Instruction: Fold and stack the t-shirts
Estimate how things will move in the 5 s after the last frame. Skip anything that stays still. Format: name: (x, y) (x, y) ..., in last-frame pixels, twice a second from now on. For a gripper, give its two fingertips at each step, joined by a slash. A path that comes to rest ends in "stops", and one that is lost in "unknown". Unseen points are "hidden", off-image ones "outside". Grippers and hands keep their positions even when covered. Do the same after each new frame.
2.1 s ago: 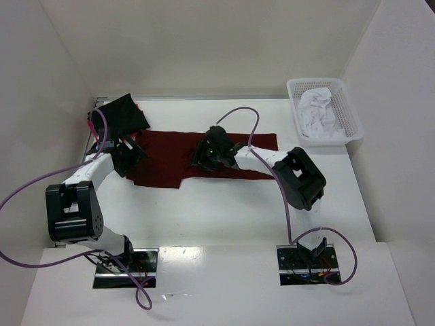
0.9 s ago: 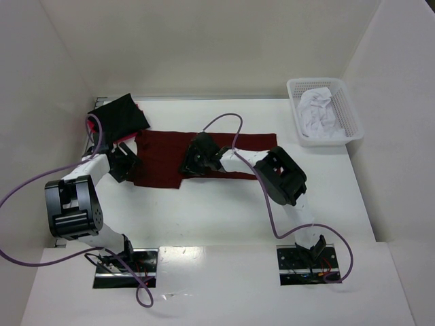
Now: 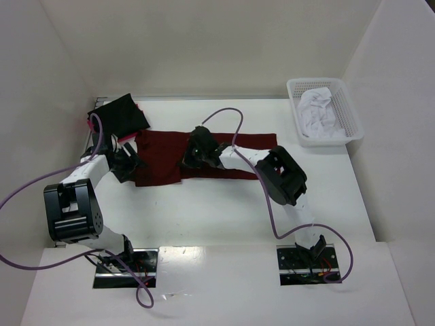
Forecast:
robot's left gripper: (135, 176)/(147, 166) (139, 180)/(151, 169) (142, 182)/(152, 172) (150, 178)/(155, 173) (153, 181)/(155, 179) (151, 185)/(157, 178) (154, 184)/(154, 184) (150, 149)/(150, 149) (151, 139)/(151, 139) (147, 138)/(155, 129) (134, 130)/(148, 119)
robot's right gripper: (178, 164)/(178, 164) (184, 156)/(184, 156) (181, 148)/(181, 148) (180, 151)/(180, 151) (182, 148)/(184, 150) (182, 149)/(185, 151) (182, 149)/(185, 151) (185, 145)/(192, 148) (189, 144)/(198, 149) (194, 139)/(204, 144) (202, 138)/(221, 140)

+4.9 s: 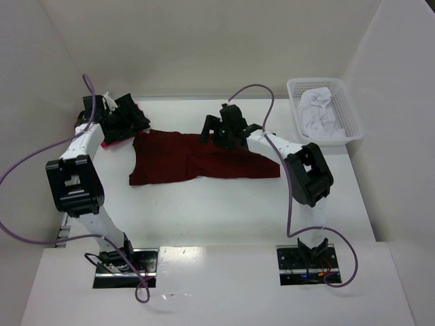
dark red t-shirt: (203, 157) (203, 157) (203, 157) (200, 160) (190, 175) (186, 194) (194, 194) (209, 182) (211, 178) stops
robot's left gripper: (136, 133)/(149, 121) (140, 150)/(154, 139) (139, 151)/(154, 139) (140, 148)/(154, 137) (135, 153)/(150, 142) (155, 170)/(173, 163) (168, 162)/(187, 158) (203, 141)/(221, 139) (209, 130)/(227, 129) (178, 85)/(201, 83) (152, 141)/(174, 137)
robot's right gripper: (199, 140)/(216, 145) (226, 141)/(243, 129) (235, 160)/(247, 143) (231, 163)/(241, 146) (205, 190)/(213, 170) (196, 222)/(206, 203) (199, 228)/(211, 210) (200, 211)/(216, 198) (208, 190)/(227, 182) (217, 135)/(238, 131) (203, 137)/(222, 133)

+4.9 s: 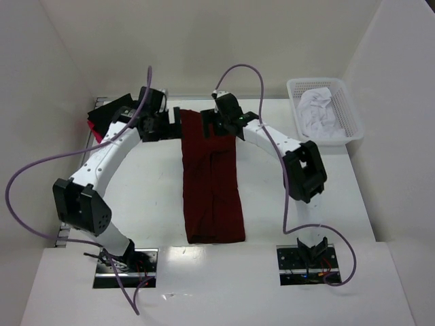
dark red t-shirt: (212, 177) (212, 177) (216, 171) (220, 166) (217, 167) stops
robot's left gripper: (160, 138)/(182, 136) (156, 145)/(178, 142) (161, 151)/(182, 149) (171, 162)/(191, 161) (192, 177)/(210, 180) (187, 191)/(206, 194) (182, 214)/(200, 213) (183, 216)/(201, 212) (182, 221)/(200, 217) (184, 226)/(198, 222) (183, 224)/(199, 218)
robot's right gripper: (204, 134)/(224, 130) (198, 139)/(217, 136) (205, 131)/(224, 129) (213, 124)/(231, 124) (199, 128)/(217, 125) (210, 123)/(229, 122) (229, 172)/(248, 175) (236, 199)/(252, 204) (243, 219)/(254, 223) (238, 223)/(247, 226) (237, 224)/(246, 226)

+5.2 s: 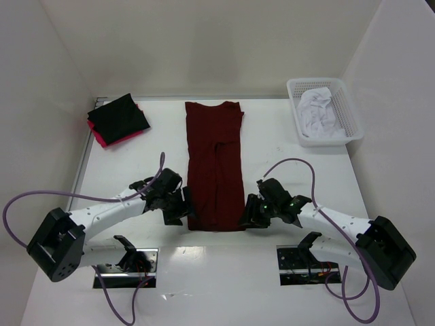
dark red t-shirt: (215, 167) (215, 167) (215, 167) (215, 167) (215, 163) (214, 154) (212, 146) (213, 143) stops
robot's left gripper: (183, 224)/(197, 218) (179, 232)/(191, 226) (189, 228)/(195, 225) (191, 226)/(191, 226) (184, 224)/(184, 224) (186, 190)/(186, 190) (184, 160)/(184, 160) (188, 145)/(189, 144) (177, 121)/(194, 118) (174, 160)/(191, 158) (175, 177)/(191, 175)
robot's right gripper: (238, 224)/(246, 226) (239, 225)/(247, 227) (240, 226)/(245, 227) (243, 226)/(243, 226) (244, 224)/(244, 224) (240, 191)/(240, 191) (237, 163)/(237, 163) (236, 146)/(236, 146) (229, 124)/(245, 129) (234, 146)/(250, 149) (233, 172)/(246, 175)

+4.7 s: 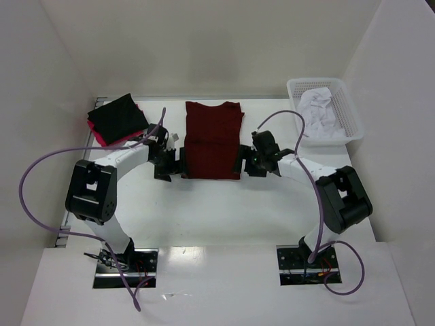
dark red t-shirt: (213, 141) (213, 141) (213, 142) (212, 144) (211, 156) (210, 168) (211, 164) (211, 162) stops
robot's left gripper: (172, 180)/(189, 177) (177, 178)/(192, 176) (183, 178)/(190, 176) (186, 178)/(186, 178) (184, 184)/(184, 184) (181, 194)/(181, 194) (185, 172)/(185, 172) (183, 149)/(183, 149) (169, 136)/(184, 130) (178, 150)/(186, 147) (178, 149)/(186, 146)
robot's right gripper: (233, 170)/(249, 173) (232, 174)/(244, 176) (234, 177)/(241, 178) (235, 178)/(235, 178) (236, 183)/(236, 183) (238, 189)/(238, 189) (236, 167)/(236, 167) (235, 147)/(235, 147) (225, 131)/(240, 135) (226, 139)/(240, 142) (226, 142)/(234, 144)

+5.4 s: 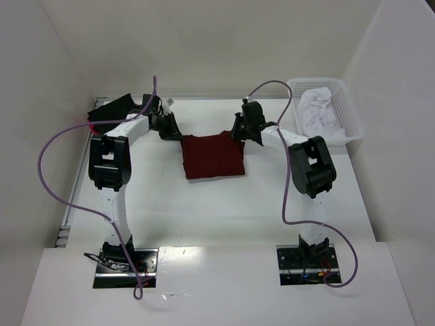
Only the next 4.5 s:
dark red t-shirt: (213, 156) (215, 150) (217, 146) (217, 145) (217, 145) (217, 145) (218, 143) (182, 117) (144, 103) (129, 105)
robot's left gripper: (183, 139)/(183, 139) (186, 134)/(186, 134) (180, 131)/(188, 127) (171, 138)/(186, 132) (182, 152)/(195, 144) (192, 148)/(202, 142) (197, 141)/(197, 141) (163, 93)/(163, 93) (126, 93)/(126, 93) (111, 97)/(111, 97)
robot's right gripper: (231, 135)/(231, 135) (234, 129)/(236, 130) (235, 125)/(241, 127) (235, 115)/(252, 120) (242, 133)/(261, 138) (244, 134)/(263, 140) (251, 126)/(270, 133) (256, 122)/(275, 129) (260, 122)/(279, 129) (259, 126)/(279, 134)

